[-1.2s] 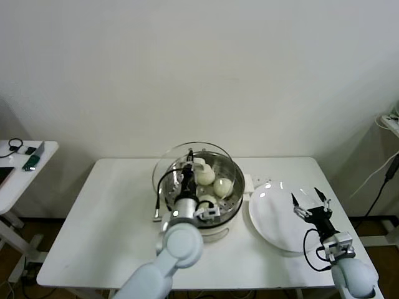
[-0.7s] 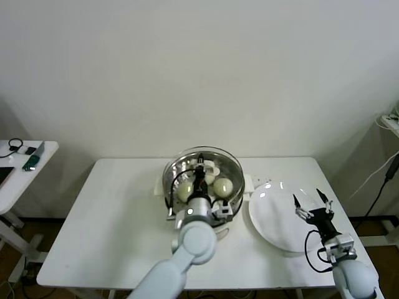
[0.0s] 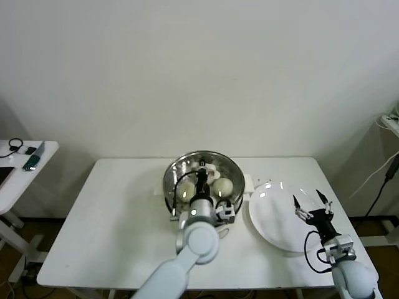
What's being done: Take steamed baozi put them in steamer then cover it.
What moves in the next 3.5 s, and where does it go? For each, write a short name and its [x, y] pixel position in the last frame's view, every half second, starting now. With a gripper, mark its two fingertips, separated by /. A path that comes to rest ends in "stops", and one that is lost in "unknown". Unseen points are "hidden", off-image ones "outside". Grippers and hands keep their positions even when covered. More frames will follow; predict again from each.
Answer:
robot's left gripper: [200, 159]/[200, 161] [203, 160]/[203, 162] [201, 162]/[201, 164] [203, 154]/[203, 166] [194, 154]/[196, 172] [181, 156]/[187, 175] [138, 155]/[155, 172] [90, 185]/[118, 192]

